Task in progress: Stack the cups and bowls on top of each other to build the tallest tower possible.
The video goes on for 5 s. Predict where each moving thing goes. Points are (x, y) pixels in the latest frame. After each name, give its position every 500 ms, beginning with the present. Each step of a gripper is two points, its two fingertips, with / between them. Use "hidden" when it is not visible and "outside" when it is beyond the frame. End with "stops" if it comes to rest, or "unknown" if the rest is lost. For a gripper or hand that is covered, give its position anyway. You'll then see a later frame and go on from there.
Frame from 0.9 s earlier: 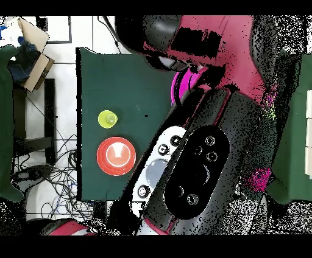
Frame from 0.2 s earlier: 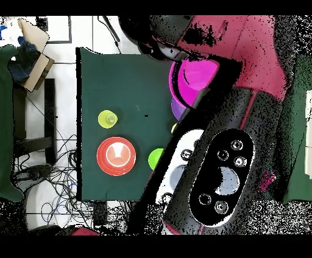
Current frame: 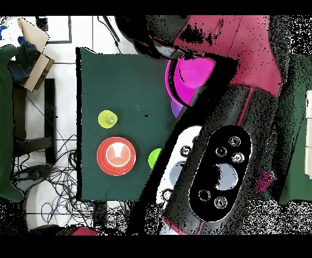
large magenta bowl: (197, 76) (186, 74) (184, 73) (187, 79) (187, 85) (187, 88) (188, 92) (191, 99) (193, 102) (193, 104) (193, 105)
gripper: (196, 41)/(196, 41) (180, 40)/(180, 40) (177, 43)/(177, 43) (178, 52)/(178, 52) (177, 60)/(177, 60) (176, 64)/(176, 64) (178, 69)/(178, 69) (181, 77)/(181, 77) (182, 81)/(182, 81) stops

